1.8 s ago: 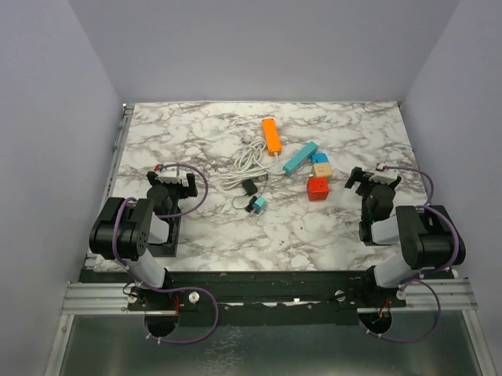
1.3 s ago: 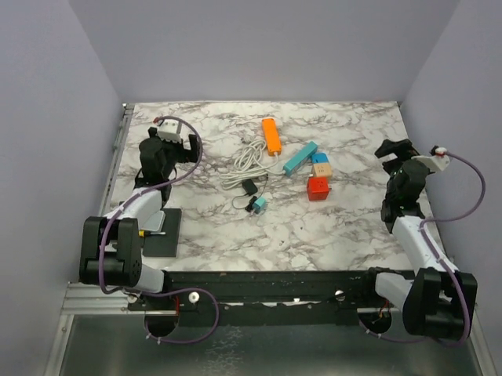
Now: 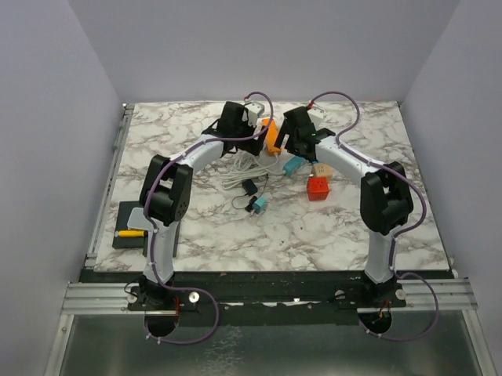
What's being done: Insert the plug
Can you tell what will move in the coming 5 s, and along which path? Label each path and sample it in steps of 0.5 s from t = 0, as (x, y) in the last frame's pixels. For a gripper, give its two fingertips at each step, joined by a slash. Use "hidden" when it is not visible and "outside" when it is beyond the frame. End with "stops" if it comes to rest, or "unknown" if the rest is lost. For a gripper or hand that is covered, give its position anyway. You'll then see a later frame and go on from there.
orange power strip: (271, 136) (271, 136) (271, 136) (272, 123) (278, 135) (262, 146) (269, 166) (269, 166) (270, 166) (275, 162) (282, 151)
teal power strip: (300, 158) (300, 158) (293, 146) (281, 99) (294, 70) (294, 127) (305, 139) (310, 142) (314, 144) (322, 143) (338, 140)
black adapter with thin cord: (249, 187) (249, 187) (249, 187) (258, 190) (260, 191) (260, 192) (263, 203) stops
orange strip's white cord bundle: (249, 157) (249, 157) (249, 157) (258, 148) (284, 154) (268, 179) (282, 198) (287, 201) (293, 203) (300, 203) (302, 208)
teal strip's white cord bundle: (242, 177) (242, 177) (242, 177) (254, 175) (304, 174) (294, 200) (311, 217) (312, 217) (314, 218) (318, 219) (310, 206)
robot's left gripper: (240, 137)/(260, 147) (218, 138)/(240, 143) (207, 130)/(230, 133) (206, 136)/(228, 139) (223, 144)/(244, 147) (233, 136)/(254, 142) (249, 150)/(261, 171) (259, 159)/(252, 184) (273, 164)/(263, 187) (283, 165)/(278, 174) (293, 147)/(290, 155)
robot's right gripper: (282, 144)/(304, 153) (285, 158)/(304, 167) (287, 148)/(295, 150) (278, 101)/(287, 103) (286, 84)/(296, 85) (290, 140)/(299, 139) (302, 152)/(311, 150) (308, 157)/(317, 156) (310, 156)/(319, 155) (314, 155)/(324, 154) (333, 154)/(343, 155)

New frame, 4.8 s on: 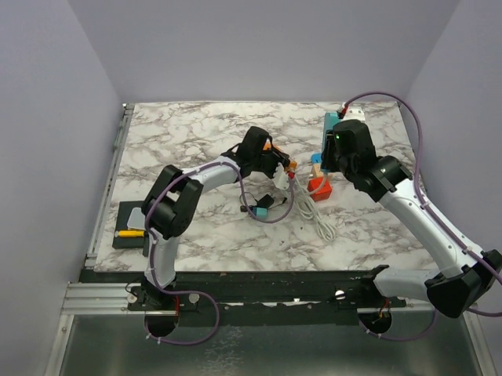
orange power strip: (280, 157) (284, 146) (280, 165) (261, 200) (271, 189) (251, 196) (235, 222) (235, 218) (239, 195) (238, 207) (238, 210)
teal power strip: (330, 142) (348, 135) (363, 107) (402, 94) (400, 114) hidden hidden hidden (410, 122) (410, 124) hidden
small teal charger: (260, 213) (260, 213) hidden hidden (259, 212) hidden (249, 222) (255, 212) (275, 179) stops
black adapter with thin cord: (265, 201) (263, 203) (263, 203) (263, 203) (263, 203) hidden (237, 203) (239, 197) (247, 175) (247, 175) hidden
orange strip's white cord bundle: (304, 203) (297, 218) (283, 248) (264, 267) (301, 252) (314, 224) (289, 226) (289, 217) (312, 194) stops
teal strip's white cord bundle: (319, 220) (303, 189) (326, 182) (349, 174) (366, 189) (364, 193) (366, 199) (366, 196) (368, 193) (372, 195) (370, 206)
robot's left gripper: (288, 157)/(285, 164) (294, 149)/(292, 157) (289, 160)/(288, 169) (265, 216)/(260, 223) (289, 190)/(285, 198) (262, 189)/(259, 197) (244, 233)/(239, 240) (250, 216)/(247, 223) (250, 195)/(250, 202) (255, 207)/(258, 233) (245, 188)/(253, 214)
robot's right gripper: (326, 154)/(336, 154) (343, 149)/(353, 151) (349, 117)/(360, 119) (391, 110)/(404, 114) (398, 125)/(410, 129) (403, 129)/(416, 133) (398, 136)/(410, 140) (398, 135)/(409, 139) (401, 132)/(413, 136) (402, 136)/(414, 139) (406, 147)/(417, 150)

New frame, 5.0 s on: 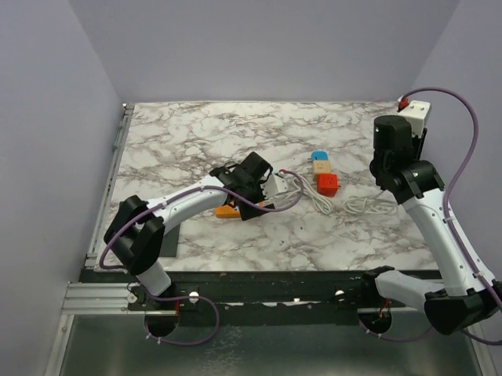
teal power strip: hidden (367, 154) (314, 198) (302, 214) (290, 224) (289, 226) (289, 226) (289, 226) (299, 218) stops
teal strip's white cord bundle: (370, 206) (372, 222) hidden (377, 252) (363, 246) (363, 245) (364, 243) (364, 243) (371, 210) (366, 202) (366, 202)
robot's left gripper: (245, 188)/(252, 214) (229, 196)/(234, 215) (213, 211)/(216, 227) (205, 183)/(216, 203) (202, 159)/(216, 178) (205, 151)/(219, 170) (206, 152)/(220, 172) (207, 160)/(220, 180) (208, 176)/(221, 196) (221, 190)/(229, 212) (227, 201)/(233, 223)
robot's right gripper: (407, 148)/(418, 150) (370, 165)/(380, 162) (326, 211)/(331, 204) (313, 221)/(316, 213) (291, 239)/(302, 216) (321, 187)/(350, 194) (360, 209)/(381, 229) (367, 220)/(378, 234) (378, 184)/(384, 190) (352, 160)/(373, 171) (352, 158)/(376, 171)

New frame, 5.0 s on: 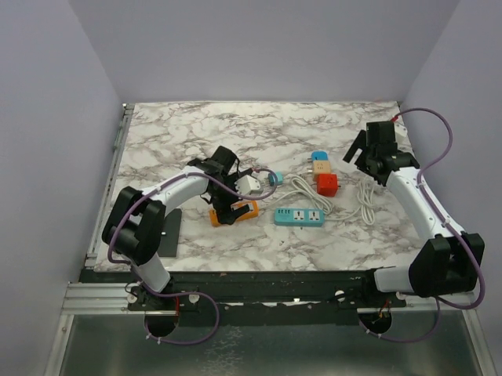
orange power strip: (234, 212) (231, 221) stops
beige cube plug adapter: (322, 168) (322, 168) (322, 168) (322, 168) (321, 167) (314, 159) (275, 156) (253, 165) (244, 165) (241, 168) (238, 176)
robot's left gripper: (227, 201)/(233, 224) (224, 214)/(223, 229) (224, 210)/(219, 234) (231, 180)/(231, 209) (226, 165)/(234, 193) (225, 148)/(236, 177) (235, 160)/(240, 193) (243, 159)/(247, 195) (236, 152)/(246, 186) (239, 156)/(246, 176) (245, 166)/(248, 189)
robot's right gripper: (351, 158)/(375, 172) (321, 172)/(347, 179) (320, 176)/(345, 181) (313, 160)/(338, 164) (318, 168)/(333, 170) (311, 156)/(328, 158) (274, 158)/(289, 156) (253, 166)/(266, 163) (240, 167)/(257, 163) (232, 168)/(254, 164) (245, 166)/(262, 156)

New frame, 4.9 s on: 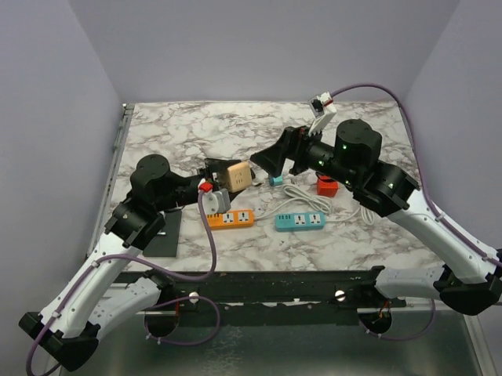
beige cube plug adapter: (238, 176) (240, 176) (244, 177) (246, 168) (259, 161) (257, 163) (253, 163) (253, 171) (253, 173) (297, 172) (319, 198)
robot's left gripper: (242, 163)/(246, 186) (247, 159)/(250, 184) (254, 161)/(255, 186) (252, 151)/(256, 191) (250, 146)/(257, 183) (259, 149)/(267, 185) (255, 160)/(262, 177) (250, 163)/(257, 184) (250, 164)/(256, 185) (248, 160)/(258, 193) (228, 166)/(242, 190)
robot's right gripper: (251, 157)/(273, 149) (243, 179)/(251, 166) (239, 180)/(236, 170) (241, 173)/(244, 166) (255, 156)/(272, 154) (250, 167)/(268, 163) (245, 167)/(264, 164) (236, 167)/(265, 164) (240, 172)/(261, 170) (286, 171)/(306, 171) (311, 197)/(331, 197)

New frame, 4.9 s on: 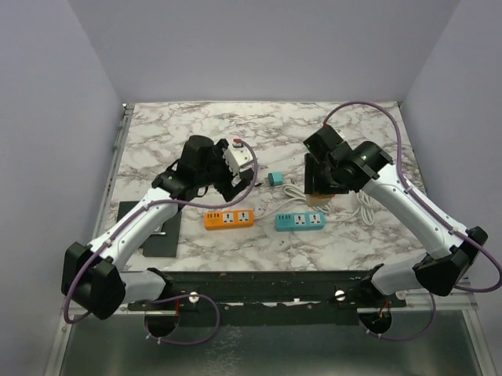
beige cube plug adapter: (318, 195) (319, 207) (319, 215) (319, 215) (319, 215) (319, 215) (319, 216) (318, 217) (316, 220) stops
robot's left gripper: (232, 163)/(246, 188) (221, 176)/(235, 198) (209, 174)/(226, 193) (208, 177)/(225, 196) (207, 178)/(224, 197) (207, 178)/(224, 197) (206, 177)/(223, 197) (209, 178)/(225, 198) (213, 179)/(229, 199) (213, 179)/(229, 199) (214, 175)/(229, 195)
robot's right gripper: (310, 190)/(330, 190) (311, 209)/(330, 209) (310, 210)/(329, 210) (312, 211)/(330, 211) (312, 210)/(329, 210) (311, 210)/(329, 210) (312, 211)/(330, 211) (310, 213)/(328, 214) (308, 218)/(325, 220) stops

